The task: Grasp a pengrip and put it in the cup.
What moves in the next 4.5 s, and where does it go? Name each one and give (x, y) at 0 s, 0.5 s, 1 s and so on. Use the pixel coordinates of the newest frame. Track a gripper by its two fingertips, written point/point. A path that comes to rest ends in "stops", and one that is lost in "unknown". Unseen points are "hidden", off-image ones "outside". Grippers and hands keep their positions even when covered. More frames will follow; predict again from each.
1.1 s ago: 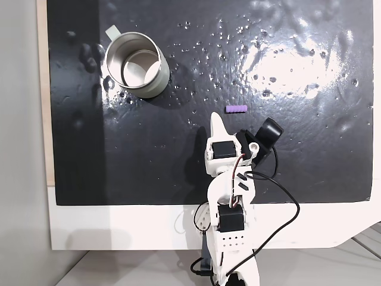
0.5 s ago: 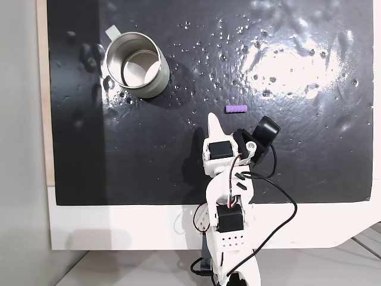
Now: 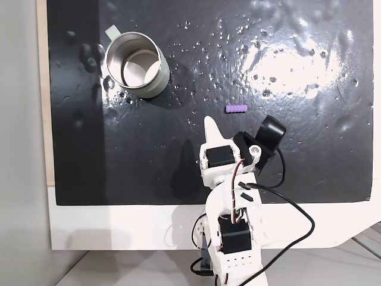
gripper: (212, 118)/(212, 118) (234, 111)/(235, 103) (244, 117)/(246, 98) (242, 116)/(243, 96) (241, 117)/(241, 105) (241, 107)/(241, 106) (235, 104)/(235, 103) (170, 91)/(170, 90) (142, 68)/(142, 67) (137, 60)/(127, 38)

